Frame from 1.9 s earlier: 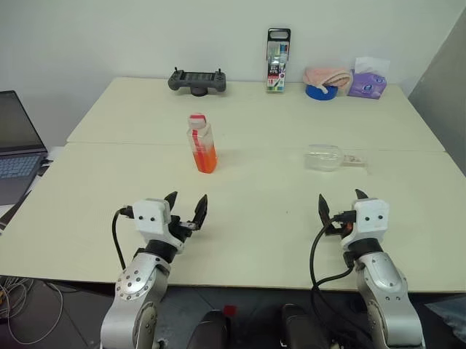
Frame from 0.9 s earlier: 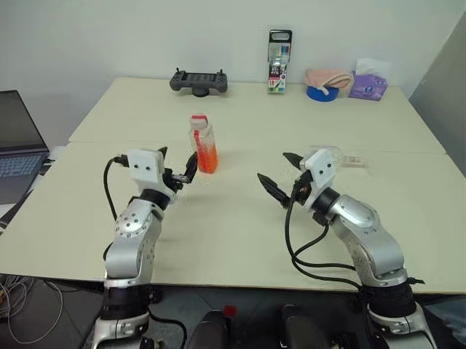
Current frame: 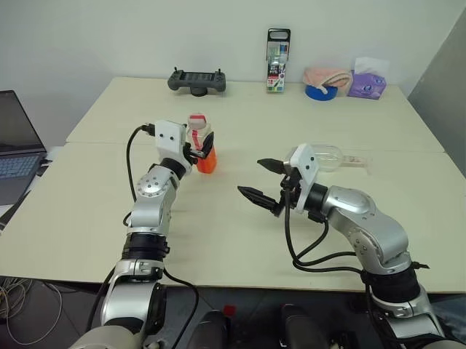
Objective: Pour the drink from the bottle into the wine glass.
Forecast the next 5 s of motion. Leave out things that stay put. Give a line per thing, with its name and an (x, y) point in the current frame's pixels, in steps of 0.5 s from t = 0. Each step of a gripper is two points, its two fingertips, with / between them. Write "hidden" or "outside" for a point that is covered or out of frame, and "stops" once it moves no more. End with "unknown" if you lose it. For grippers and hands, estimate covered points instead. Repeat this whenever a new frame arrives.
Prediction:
clear bottle of orange drink: (202, 145) (202, 145) (204, 144) (232, 163) (257, 184) (265, 189) (271, 189) (274, 192) (272, 190) (275, 190) (272, 183)
white bottle cap with red stripe: (197, 120) (197, 120) (200, 118) (229, 136) (256, 157) (266, 161) (273, 161) (278, 166) (277, 165) (280, 163) (276, 155)
left gripper: (186, 125)/(213, 132) (189, 123)/(215, 129) (194, 122)/(216, 126) (224, 141)/(248, 148) (254, 159)/(276, 171) (264, 163)/(285, 178) (272, 164)/(293, 181) (278, 169)/(297, 189) (275, 166)/(294, 186) (276, 166)/(295, 184) (273, 159)/(292, 177)
right gripper: (237, 186)/(257, 161) (239, 184)/(258, 158) (239, 182)/(260, 157) (244, 167)/(266, 140) (245, 174)/(268, 148) (253, 170)/(268, 151) (262, 169)/(269, 149) (271, 176)/(269, 155) (264, 188)/(263, 150) (261, 173)/(279, 144) (261, 160)/(284, 142)

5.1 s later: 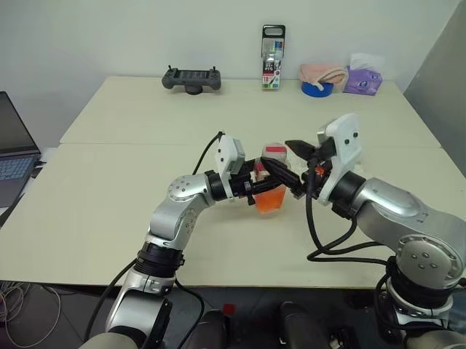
clear bottle of orange drink: (271, 181) (272, 181) (267, 182) (273, 198) (268, 192) (272, 190) (274, 190) (274, 192) (272, 187) (278, 189) (280, 189)
white bottle cap with red stripe: (275, 153) (277, 154) (266, 153) (276, 170) (271, 164) (275, 163) (277, 161) (278, 165) (275, 160) (282, 162) (284, 162)
left gripper: (272, 158)/(291, 175) (272, 158)/(291, 175) (269, 158)/(290, 177) (276, 175)/(294, 194) (269, 169)/(288, 186) (274, 167)/(293, 185) (275, 167)/(293, 185) (276, 170)/(295, 188) (274, 165)/(293, 181) (281, 167)/(300, 185) (282, 167)/(301, 184)
right gripper: (261, 158)/(285, 142) (265, 163)/(279, 144) (260, 166)/(259, 140) (257, 173)/(242, 129) (258, 180)/(269, 141) (248, 171)/(274, 144) (258, 161)/(272, 148) (262, 172)/(266, 152) (259, 171)/(252, 147) (274, 176)/(265, 139) (268, 178)/(271, 142)

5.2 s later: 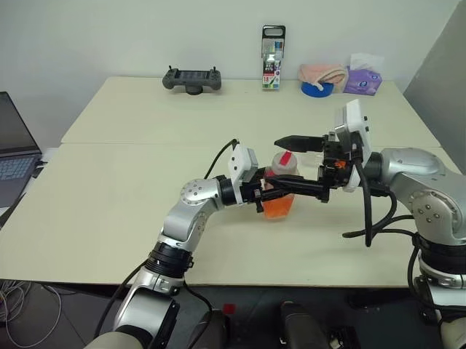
white bottle cap with red stripe: (285, 161) (283, 162) (281, 163) (281, 164) (281, 164) (282, 163) (283, 162) (284, 161) (282, 162) (293, 150) (318, 119)
right gripper: (265, 179)/(274, 143) (259, 176)/(271, 143) (258, 170)/(273, 139) (265, 180)/(280, 146) (265, 183)/(279, 149) (255, 172)/(270, 142) (258, 168)/(274, 140) (269, 177)/(286, 147) (270, 179)/(287, 152) (279, 156)/(292, 137) (303, 121)/(316, 108)

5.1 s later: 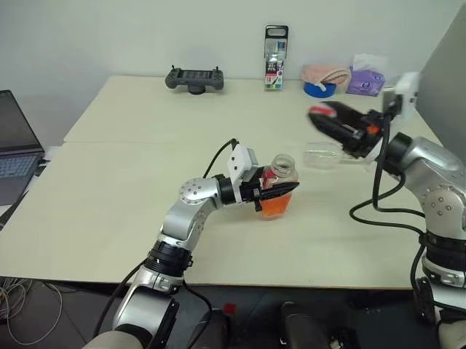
clear bottle of orange drink: (278, 187) (273, 178) (258, 167) (188, 152) (172, 152) (171, 155) stops
white bottle cap with red stripe: (323, 113) (361, 184) hidden hidden hidden hidden (360, 197) stops
clear wine glass: (334, 159) (334, 159) (334, 159) (334, 159) (334, 159) (334, 159) (334, 159) (334, 159) (330, 157) (292, 122) (261, 127)
left gripper: (280, 165)/(299, 183) (273, 157)/(293, 173) (254, 146)/(277, 159) (174, 132)/(198, 135) (157, 133)/(182, 134) (156, 148)/(184, 150) (153, 183)/(181, 186) (190, 201)/(215, 213) (219, 197)/(241, 217) (208, 189)/(230, 207) (196, 195)/(219, 211)
right gripper: (308, 114)/(321, 103) (343, 180)/(369, 171) (326, 180)/(349, 160) (236, 170)/(257, 141) (219, 170)/(240, 140) (247, 172)/(265, 143) (298, 171)/(321, 144) (331, 171)/(350, 145) (338, 166)/(346, 150) (297, 140)/(302, 134) (259, 146)/(267, 143)

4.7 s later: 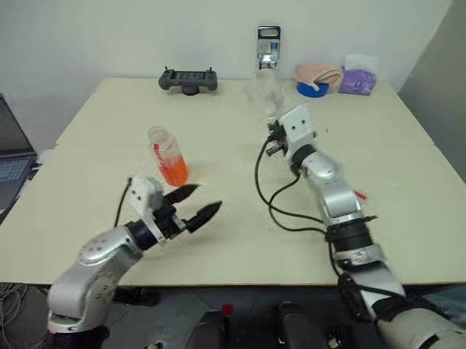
clear wine glass: (268, 100) (256, 145) (261, 154) (272, 153) (308, 167) (300, 159) (296, 156) (293, 156) (281, 152) (247, 144) (242, 154)
left gripper: (199, 185)/(222, 201) (194, 201)/(217, 217) (195, 198)/(218, 214) (197, 197)/(220, 213) (194, 195)/(217, 211) (193, 193)/(216, 208) (191, 190)/(214, 205) (186, 193)/(210, 207) (179, 197)/(204, 212) (162, 200)/(188, 217) (163, 202)/(189, 220)
right gripper: (269, 125)/(275, 121) (253, 159)/(261, 158) (256, 167)/(266, 165) (247, 199)/(274, 183) (247, 194)/(272, 181) (263, 166)/(275, 163) (284, 173)/(280, 149) (275, 162)/(276, 143) (266, 159)/(272, 152) (244, 169)/(251, 167) (239, 178)/(248, 175)

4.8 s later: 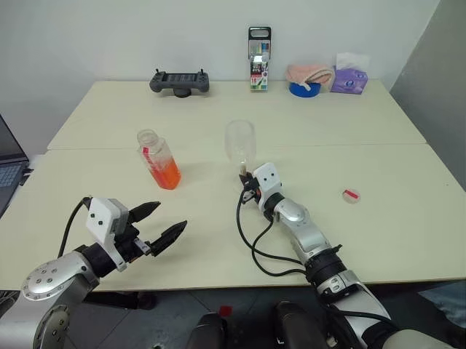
clear bottle of orange drink: (162, 159) (162, 159) (162, 159) (164, 157) (166, 156) (166, 156) (166, 156) (164, 155) (180, 124) (205, 107) (216, 110)
clear wine glass: (241, 152) (244, 157) (246, 159) (250, 158) stops
left gripper: (161, 202)/(187, 220) (165, 203)/(191, 220) (165, 203)/(191, 219) (141, 193)/(172, 205) (128, 166)/(162, 176) (136, 144)/(168, 155) (146, 137)/(178, 146) (149, 136)/(178, 141) (170, 105)/(197, 112) (205, 89)/(227, 104) (231, 92)/(237, 112)
right gripper: (240, 174)/(247, 172) (239, 183)/(249, 178) (235, 192)/(257, 180) (270, 200)/(290, 179) (299, 173)/(310, 140) (300, 157)/(308, 118) (296, 162)/(305, 123) (297, 156)/(310, 121) (307, 155)/(327, 126) (311, 156)/(339, 133) (307, 161)/(335, 139)

